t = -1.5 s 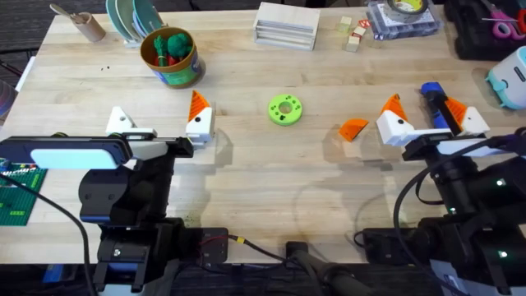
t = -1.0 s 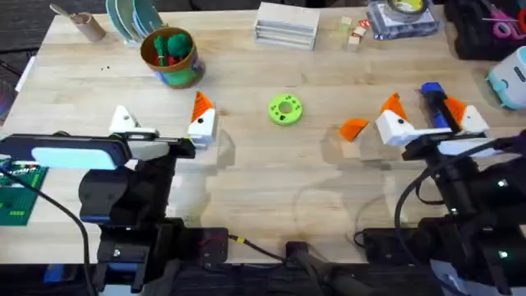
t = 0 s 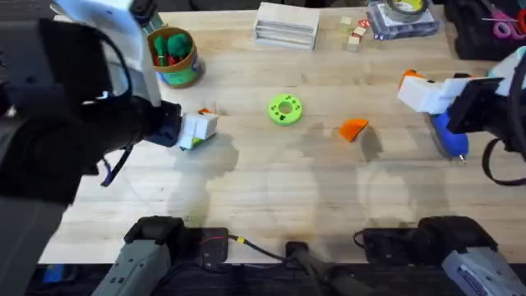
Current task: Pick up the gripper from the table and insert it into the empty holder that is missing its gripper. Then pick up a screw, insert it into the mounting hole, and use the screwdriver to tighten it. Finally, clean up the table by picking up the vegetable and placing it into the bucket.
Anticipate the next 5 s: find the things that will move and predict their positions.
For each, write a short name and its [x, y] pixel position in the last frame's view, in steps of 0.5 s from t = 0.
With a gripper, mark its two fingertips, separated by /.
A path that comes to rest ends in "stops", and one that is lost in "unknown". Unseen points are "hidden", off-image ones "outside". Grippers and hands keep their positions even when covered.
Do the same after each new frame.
left gripper: [123, 103]/[205, 109] [101, 62]/[194, 68] [79, 21]/[184, 27] [95, 0]/[210, 16] [107, 0]/[224, 35] [120, 7]/[238, 60] [150, 61]/[247, 98] [158, 75]/[249, 106] [170, 87]/[250, 112] [183, 102]/[253, 119] [184, 102]/[253, 120]

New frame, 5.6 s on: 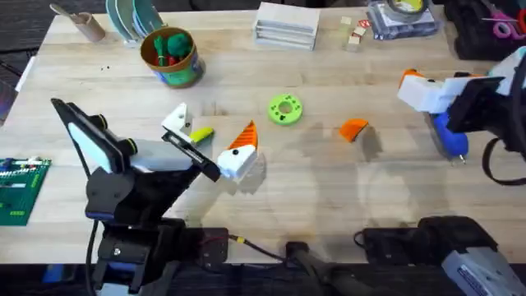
orange gripper finger: [353, 129] [353, 129] [353, 129] [353, 129] [353, 129] [354, 127] [354, 123] [330, 115] [288, 104] [258, 109] [234, 124]
left gripper: [184, 102]/[253, 120] [212, 111]/[272, 148] [214, 112]/[274, 152] [216, 111]/[275, 155] stops
right gripper: [409, 69]/[459, 73] [409, 69]/[459, 73] [400, 73]/[447, 79] [381, 86]/[426, 89] [354, 115]/[397, 107] [344, 133]/[377, 118] [345, 129]/[361, 121] [324, 119]/[331, 118] [286, 106]/[291, 111] [258, 107]/[263, 116] [237, 119]/[242, 128]

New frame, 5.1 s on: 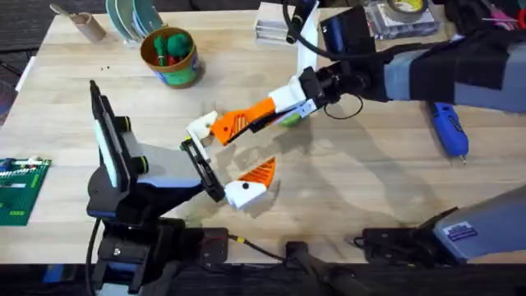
orange gripper finger: [229, 127] [228, 124] [223, 121] [216, 120] [219, 121] [218, 121] [218, 121] [222, 124] [233, 132] stops
left gripper: [216, 111]/[275, 156] [214, 110]/[273, 153] [209, 108]/[270, 148] [202, 106]/[266, 142] [214, 108]/[272, 152] [222, 108]/[271, 151] [230, 108]/[271, 151] [242, 114]/[274, 158] [256, 127]/[280, 172] stops
right gripper: [233, 122]/[238, 130] [231, 119]/[236, 127] [225, 115]/[231, 124] [214, 117]/[221, 127] [209, 120]/[216, 130] [207, 121]/[214, 131] [206, 123]/[212, 132] [208, 120]/[218, 134] [221, 111]/[236, 132] [245, 93]/[265, 110] [269, 76]/[293, 87]

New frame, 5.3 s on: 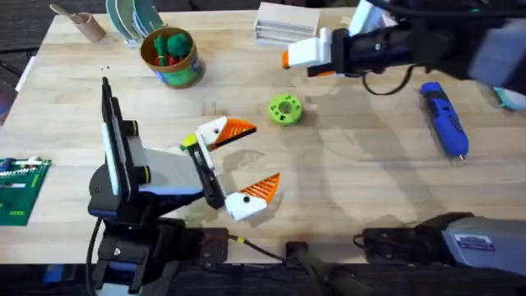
right gripper: [284, 66]/[311, 74] [280, 118]/[311, 109] [273, 129]/[298, 115] [275, 126]/[293, 115] [276, 124]/[288, 117] [277, 123]/[283, 119] [277, 123]/[282, 119] [277, 123]/[282, 119] [277, 115]/[282, 112] [277, 96]/[282, 93] [270, 87]/[275, 84]

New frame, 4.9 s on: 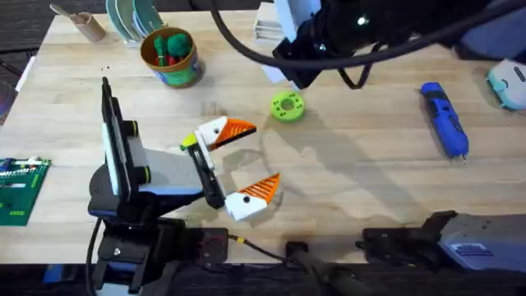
orange gripper finger: [233, 132] [232, 133] [231, 134] [231, 134] [230, 136] [230, 137] hidden hidden [239, 140] [247, 152] [247, 152]
small black screw: hidden hidden hidden hidden hidden hidden hidden hidden [221, 140] [226, 154] [226, 154]
left gripper: [256, 127]/[280, 172] [256, 128]/[280, 172] [255, 129]/[280, 172] [255, 129]/[280, 173] [255, 130]/[280, 173] [255, 132]/[280, 173] [255, 131]/[280, 173] [256, 131]/[280, 172] [261, 137]/[275, 164] [267, 148]/[269, 150] [267, 148]/[269, 150]
right gripper: [278, 81]/[283, 78] [240, 110]/[245, 108] [216, 130]/[221, 128] [214, 133]/[219, 131] [213, 135]/[218, 132] [214, 137]/[219, 135] [208, 148]/[225, 133] [210, 144]/[239, 122] [270, 89]/[310, 81] [418, 79]/[473, 86] [438, 101]/[494, 102]

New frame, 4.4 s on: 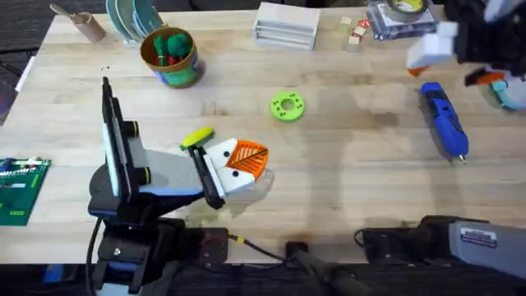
blue electric screwdriver: [445, 121] [445, 121] [445, 121] [445, 121] [442, 122] [440, 122] [409, 93] [370, 56] [308, 33] [231, 62] [217, 69]
right gripper: [413, 74]/[467, 82] [441, 99]/[499, 101] [425, 107]/[475, 103] [416, 111]/[459, 105] [418, 109]/[453, 105] [420, 107]/[447, 105] [395, 74]/[422, 73] [364, 33]/[392, 32] [302, 3]/[332, 0] [208, 28]/[241, 12] [191, 46]/[225, 24]

